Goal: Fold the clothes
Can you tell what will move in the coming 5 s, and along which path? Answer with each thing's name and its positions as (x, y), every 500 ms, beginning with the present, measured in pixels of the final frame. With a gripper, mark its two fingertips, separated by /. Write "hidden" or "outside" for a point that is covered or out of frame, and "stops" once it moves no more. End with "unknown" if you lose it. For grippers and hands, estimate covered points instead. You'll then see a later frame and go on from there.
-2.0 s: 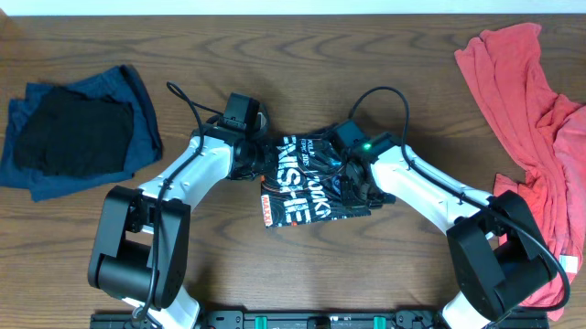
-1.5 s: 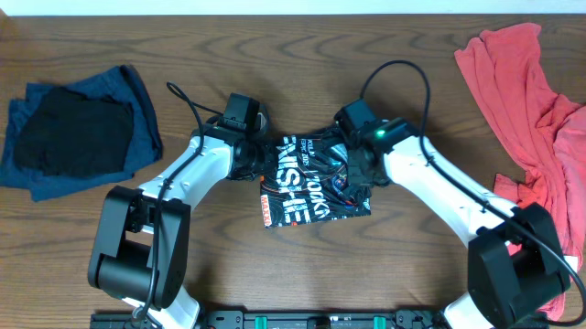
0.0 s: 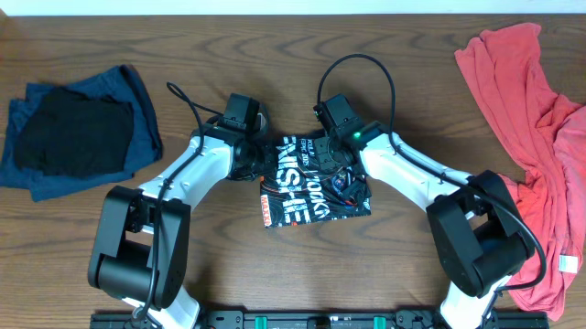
robot's right gripper: (331, 149)/(332, 149) (343, 143)/(343, 143) (332, 132)/(333, 132) (314, 143)/(317, 142) (320, 151)/(324, 150) (366, 147)/(370, 147) (369, 150)/(374, 150) (334, 179)/(338, 178) (356, 193)/(362, 192) (346, 181)/(351, 180) (336, 185)/(343, 183)

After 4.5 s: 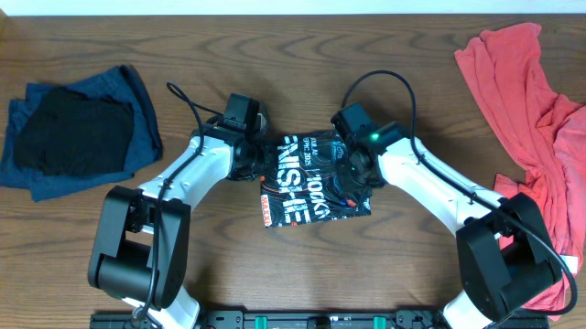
black printed jersey: (315, 178) (315, 178) (316, 178) (317, 177) (317, 177) (317, 177) (327, 181) (279, 164) (212, 138) (133, 105) (106, 114)
robot's left gripper: (270, 167)/(279, 165) (270, 167)/(279, 165) (270, 167)/(279, 165) (266, 168)/(281, 166) (246, 143)/(280, 141) (267, 146)/(297, 146) (299, 160)/(307, 161) (264, 156)/(265, 156) (172, 108)/(174, 108) (93, 85)/(95, 85) (32, 93)/(34, 92)
robot's right gripper: (346, 181)/(351, 180) (336, 185)/(343, 183) (371, 197)/(376, 196) (384, 188)/(390, 188) (396, 174)/(403, 175) stops

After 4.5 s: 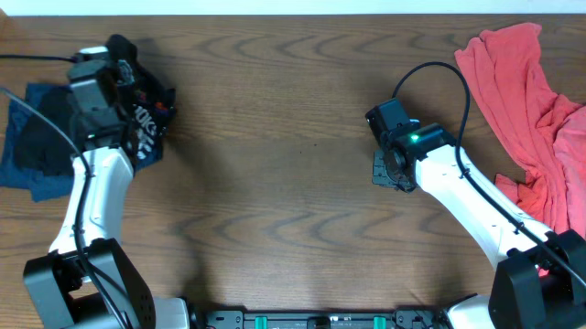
black printed jersey: (128, 105) (105, 115) (82, 124) (77, 126) stops
robot's left gripper: (88, 84)/(90, 84) (29, 93)/(31, 93) (12, 118)/(37, 108) outside/(16, 127) outside/(17, 141) outside/(17, 122) (108, 90)/(153, 83) (215, 146)/(255, 155) (182, 166)/(232, 176) (162, 185)/(216, 194) (163, 186)/(216, 194)
robot's right gripper: (394, 174)/(402, 175) (393, 174)/(402, 175) (395, 177)/(404, 177) (395, 177)/(404, 178) (394, 177)/(405, 178) (381, 175)/(406, 176) (352, 144)/(395, 150) (378, 138)/(420, 143) (427, 129)/(483, 134) (447, 189)/(505, 194) (444, 215)/(501, 220)

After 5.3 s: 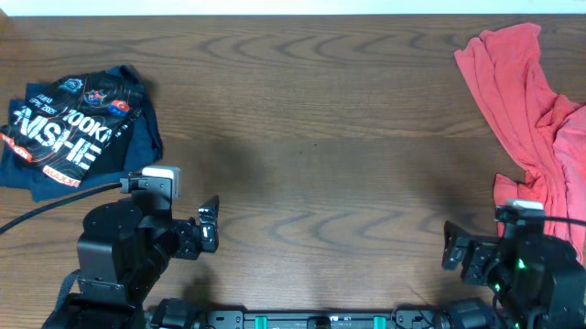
robot's left gripper: (163, 186)/(216, 194) (163, 186)/(217, 195) (163, 186)/(217, 195) (163, 186)/(216, 195) (163, 186)/(216, 195) (160, 190)/(213, 198) (148, 209)/(199, 209) (149, 181)/(199, 180) (154, 184)/(203, 184) stops
robot's right gripper: (449, 220)/(507, 227) (443, 195)/(499, 195) (440, 174)/(496, 172) (431, 183)/(482, 181) stops

